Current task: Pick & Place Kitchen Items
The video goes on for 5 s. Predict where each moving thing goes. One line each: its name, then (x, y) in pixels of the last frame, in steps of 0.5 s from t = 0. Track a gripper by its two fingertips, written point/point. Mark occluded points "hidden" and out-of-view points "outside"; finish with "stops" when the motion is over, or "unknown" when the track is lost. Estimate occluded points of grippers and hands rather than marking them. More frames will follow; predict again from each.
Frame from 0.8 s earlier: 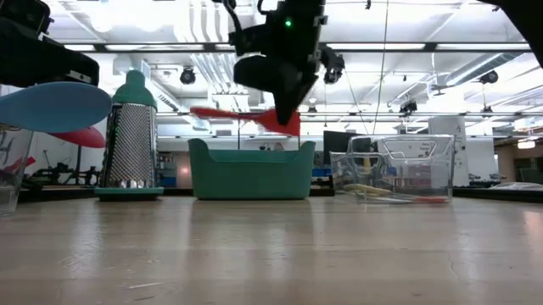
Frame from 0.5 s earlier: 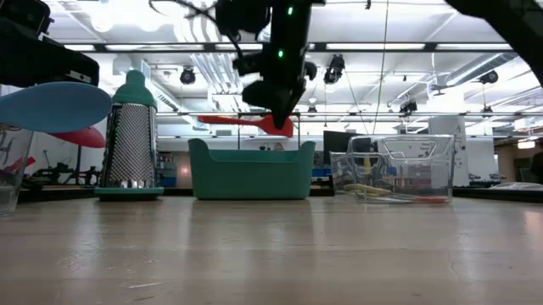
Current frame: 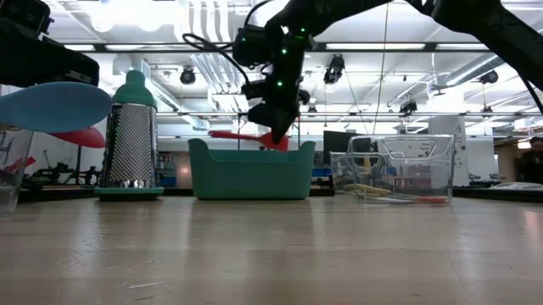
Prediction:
robot's right gripper: (277, 141)/(278, 141) (277, 155)/(279, 153) (278, 139)/(283, 135) (275, 95)/(275, 95) (328, 79)/(328, 79) (370, 76)/(370, 76) (395, 77)/(395, 77) (412, 89)/(412, 89) (423, 85)/(423, 85) (425, 82)/(425, 82) (437, 55)/(437, 55)

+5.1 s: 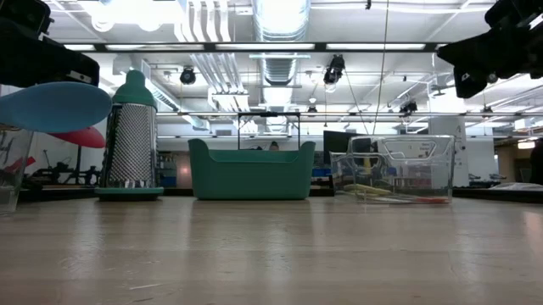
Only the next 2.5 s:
robot's right gripper: (435, 56)/(435, 56) (443, 35)/(443, 35) (441, 57)/(441, 57) stops

